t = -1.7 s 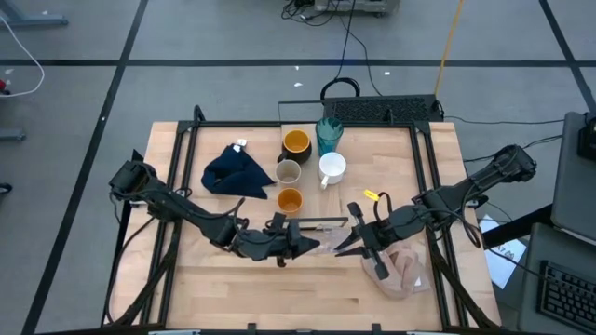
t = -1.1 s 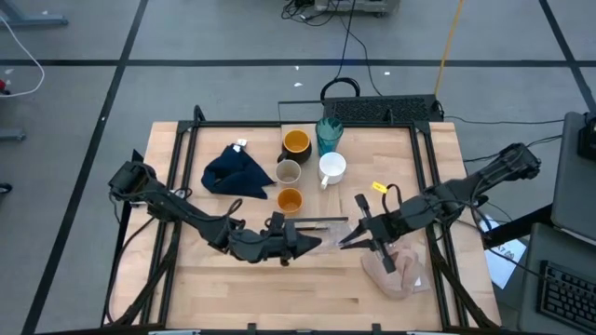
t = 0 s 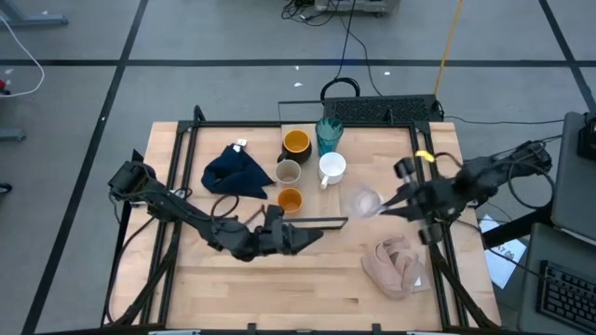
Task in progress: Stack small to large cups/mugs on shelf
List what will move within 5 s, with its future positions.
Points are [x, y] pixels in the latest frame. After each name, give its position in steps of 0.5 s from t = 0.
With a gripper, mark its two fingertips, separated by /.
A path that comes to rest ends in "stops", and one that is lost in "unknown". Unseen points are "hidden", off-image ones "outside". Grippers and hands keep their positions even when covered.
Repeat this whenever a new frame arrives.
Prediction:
clear plastic mug: [361, 202] [368, 205] [368, 205] [357, 197] [350, 193] [347, 203] [353, 194] [366, 192] [369, 198] [368, 214] [359, 226]
robot's left gripper: [324, 235]/[324, 234] [318, 228]/[316, 227] [306, 231]/[301, 232] [303, 237]/[298, 238] [303, 238]/[297, 238] [313, 232]/[309, 233] [325, 208]/[323, 208] [321, 191]/[317, 190] [329, 196]/[329, 199] [321, 193]/[320, 198] [311, 212]/[310, 219]
robot's right gripper: [377, 212]/[377, 211] [393, 205]/[393, 204] [382, 207]/[381, 206] [370, 192]/[370, 191] [361, 195]/[361, 195] [358, 201]/[358, 200] [366, 189]/[365, 188] [388, 191]/[387, 190] [396, 183]/[395, 182] [387, 193]/[386, 193] [368, 198]/[367, 198]

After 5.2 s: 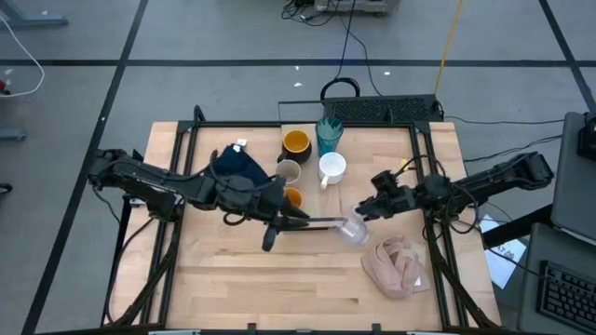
clear plastic mug: [352, 229] [332, 242] [324, 240] [322, 237] [322, 236] [322, 236] [318, 244] [312, 254] [306, 268] [299, 288] [292, 307]
robot's left gripper: [309, 217]/[309, 223] [305, 230]/[304, 237] [302, 241]/[300, 248] [304, 239]/[302, 245] [307, 235]/[305, 242] [307, 238]/[307, 240] [304, 246]/[304, 246] [300, 251]/[300, 251] [285, 266]/[285, 266] [271, 274]/[271, 274] [286, 289]/[286, 289]
robot's right gripper: [358, 208]/[357, 208] [336, 221]/[335, 221] [330, 219]/[330, 219] [329, 216]/[328, 216] [327, 213]/[327, 213] [326, 215]/[326, 215] [328, 222]/[327, 222] [333, 234]/[331, 234] [341, 235]/[331, 234] [344, 233]/[331, 229] [334, 265]/[322, 259]

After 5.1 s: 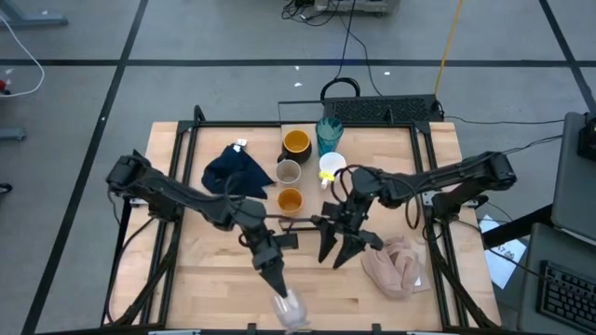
clear plastic mug: [291, 311] [305, 307] [307, 307] [307, 308] [307, 309] [308, 309] [308, 309] [309, 309] [316, 308] [324, 258] [332, 226]
robot's left gripper: [285, 296]/[285, 296] [299, 295]/[299, 295] [299, 295]/[299, 295] [302, 293]/[302, 293] [303, 293]/[303, 293] [306, 292]/[306, 292] [309, 289]/[309, 289] [313, 284]/[313, 284] [313, 284]/[313, 284] [307, 273]/[307, 273] [279, 235]/[278, 236]
robot's right gripper: [333, 267]/[321, 261] [323, 279]/[312, 273] [322, 286]/[310, 280] [319, 288]/[307, 281] [321, 291]/[314, 287] [321, 291]/[316, 289] [323, 294]/[317, 291] [330, 301]/[325, 299] [332, 302]/[332, 302] [339, 265]/[339, 265] [350, 212]/[350, 212]

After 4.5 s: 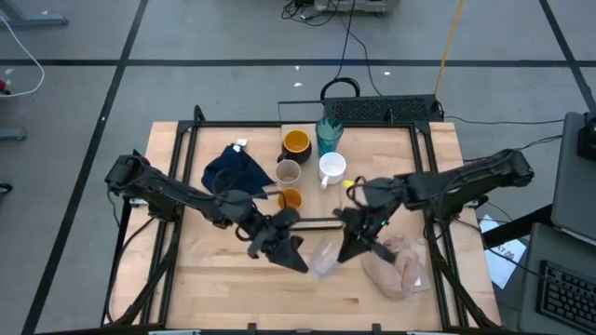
clear plastic mug: [324, 258] [332, 226] [340, 195] [334, 192] [329, 194] hidden hidden hidden hidden hidden hidden
robot's left gripper: [307, 273]/[307, 273] [279, 235]/[278, 236] [263, 203]/[262, 204] [245, 188]/[245, 188] [243, 191]/[243, 192] stops
robot's right gripper: [339, 265]/[339, 265] [350, 212]/[350, 212] [353, 194]/[353, 194] [341, 198]/[341, 198] [335, 200]/[335, 200] [335, 207]/[335, 207] [332, 211]/[332, 211] [332, 213]/[332, 213] [328, 214]/[328, 213] [326, 217]/[326, 210] [328, 215]/[329, 204]

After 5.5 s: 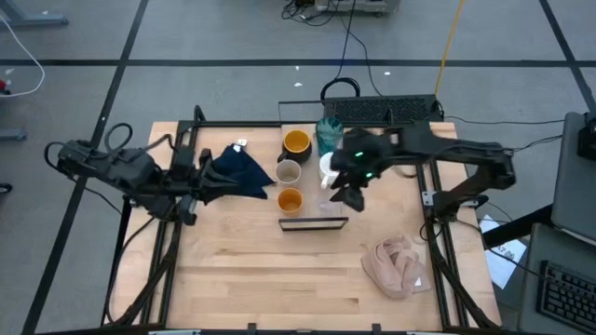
robot's left gripper: [242, 186]/[241, 187] [211, 160]/[211, 161] [210, 160]/[210, 162] [216, 183]/[215, 185] [236, 214]/[235, 216] [242, 218]/[241, 219] [240, 215]/[239, 216] [249, 201]/[249, 203] [248, 213]/[248, 214] [248, 211]/[248, 213] [231, 200]/[230, 201]
robot's right gripper: [331, 201]/[332, 190] [356, 177]/[356, 177] [378, 185]/[378, 184] [386, 205]/[386, 204] [379, 211]/[378, 211] [382, 214]/[382, 214] [374, 214]/[374, 214] [372, 216]/[372, 216] [371, 215]/[371, 214] [376, 214]/[375, 214] [389, 210]/[389, 210]

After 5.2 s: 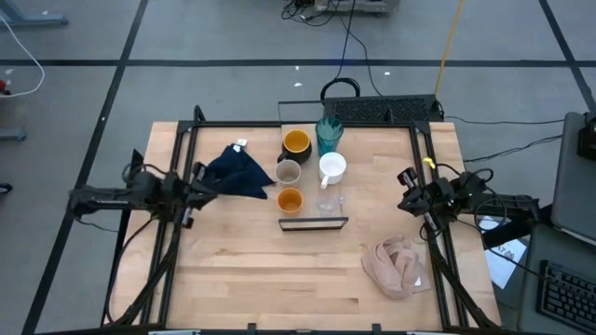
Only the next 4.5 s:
robot's left gripper: [221, 197]/[221, 198] [212, 196]/[211, 197] [231, 208]/[231, 209] [233, 205]/[233, 207] [234, 205]/[233, 206] [235, 199]/[235, 200] [235, 191]/[235, 192] stops
robot's right gripper: [393, 209]/[393, 208] [383, 213]/[383, 213] [378, 217]/[378, 217] [378, 218]/[378, 218] [378, 217]/[378, 217] [377, 215]/[377, 215] [376, 215]/[376, 215] [376, 214]/[376, 214] [375, 209]/[375, 209] [376, 209]/[376, 209]

